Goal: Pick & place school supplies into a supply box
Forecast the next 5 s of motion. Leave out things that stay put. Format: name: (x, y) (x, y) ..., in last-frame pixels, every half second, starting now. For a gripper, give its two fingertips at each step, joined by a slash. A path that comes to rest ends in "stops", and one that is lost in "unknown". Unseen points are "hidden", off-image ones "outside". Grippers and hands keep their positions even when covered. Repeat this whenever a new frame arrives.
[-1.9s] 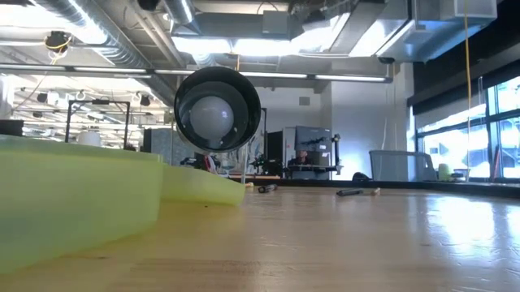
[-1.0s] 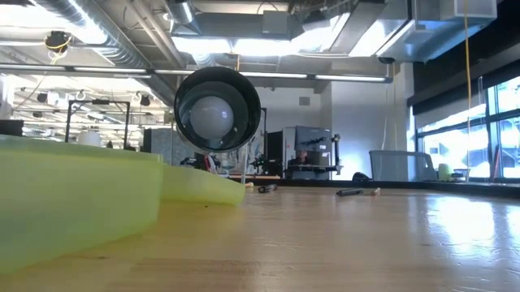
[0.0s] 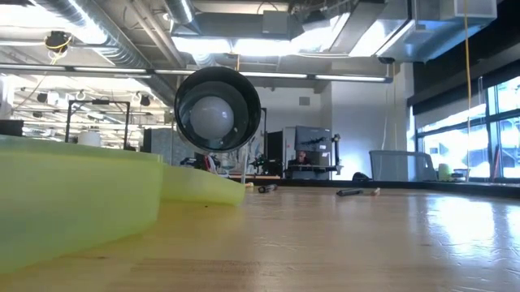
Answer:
robot's left gripper: outside outside outside outside outside outside (63, 22)/(55, 1) (66, 23)/(58, 3) (66, 23)/(58, 3) (67, 23)/(58, 4) (75, 26)/(68, 7)
robot's right gripper: outside outside (325, 6)/(333, 20) (322, 24)/(331, 34) (337, 38)/(347, 46) (365, 83)/(376, 81) (363, 158)/(377, 157) (368, 177)/(384, 177) (368, 186)/(385, 186) (375, 196)/(388, 195) (393, 199)/(393, 199)

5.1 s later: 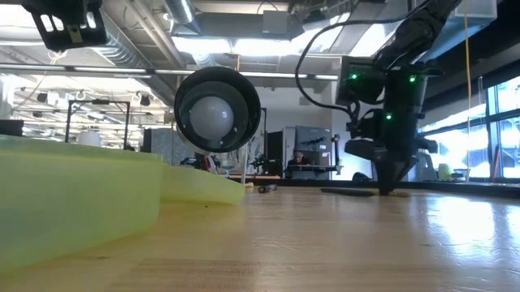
yellow pencil: (378, 194) (379, 196) (375, 201) (370, 206) stops
black pen: (348, 192) (340, 193) (328, 197) (316, 202) stops
robot's left gripper: (78, 22)/(71, 2) (96, 0)/outside outside (103, 1)/outside (102, 1)/outside (106, 3)/outside (123, 12)/outside (138, 19)/(136, 2) (141, 20)/(140, 3) stops
robot's right gripper: (398, 200)/(398, 200) (422, 205)/(422, 205) (428, 213)/(428, 213) (427, 209)/(426, 209) (400, 169)/(397, 171) (454, 112)/(446, 116) (460, 142)/(450, 146) (453, 186)/(444, 186) (435, 208)/(431, 207) (440, 223)/(436, 220) (435, 217)/(435, 216)

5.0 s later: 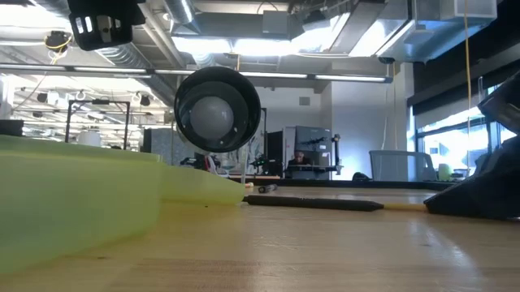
yellow pencil: (369, 207) (383, 134) (308, 57) (175, 29) (95, 56) (57, 100) hidden hidden hidden hidden hidden
robot's left gripper: (142, 20)/(141, 3) outside outside outside outside outside outside outside outside outside outside
robot's right gripper: (435, 217)/(435, 216) (447, 154)/(447, 155) (380, 31)/(380, 33) (260, 20)/(259, 23) (83, 29)/(86, 33) (52, 110)/(57, 114) (43, 99)/(52, 106) (145, 37)/(150, 43) (313, 67)/(314, 70) (362, 146)/(363, 149) (328, 157)/(341, 157)

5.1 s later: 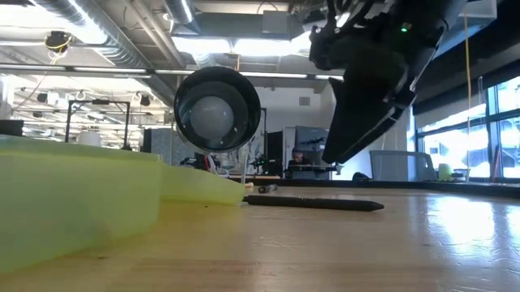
black pen: (314, 203) (314, 203) (313, 203) (314, 194) (308, 143) hidden (50, 51) (48, 78) (45, 122) (34, 132) hidden
robot's right gripper: (326, 157)/(339, 158) (338, 206)/(344, 200) (344, 215)/(346, 212) (343, 209)/(343, 209) (338, 154)/(339, 155) (241, 7)/(242, 11) outside (42, 108)/(50, 113) (43, 118)/(51, 124) (66, 139)/(73, 144) (58, 134)/(78, 147)

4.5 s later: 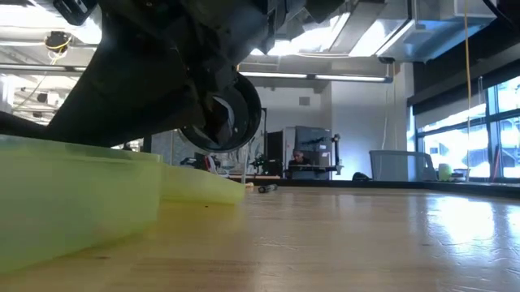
robot's left gripper: outside outside outside outside outside (133, 3)/outside (133, 4)/outside (155, 11)/(156, 5) (212, 50)/(215, 46) (249, 72)/(251, 68) (256, 89)/(263, 78)
robot's right gripper: (66, 139)/(73, 144) (58, 134)/(78, 147) outside (301, 33)/(300, 39) (294, 112)/(297, 113) (294, 123)/(296, 127) (285, 109)/(287, 113) (290, 114)/(293, 119) (307, 126)/(311, 132) (334, 107)/(337, 116) (343, 114)/(347, 124)

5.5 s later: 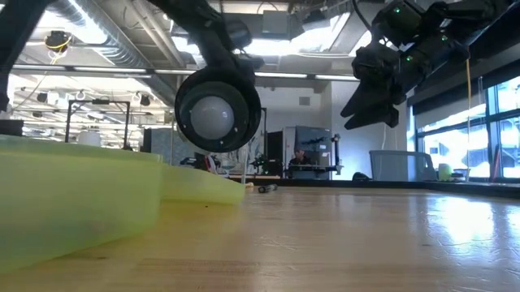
orange pencil: (248, 185) (248, 185) (248, 185) (248, 185) (248, 185) (248, 185) (246, 153) (241, 93) (221, 42) (148, 22) (73, 28)
robot's left gripper: (246, 112)/(257, 105) (251, 147)/(263, 144) (250, 163)/(263, 161) (245, 178)/(258, 178) (249, 182)/(261, 181) (252, 182)/(257, 182) (252, 183)/(252, 183) (269, 135)/(269, 135) (274, 3)/(274, 2) outside outside

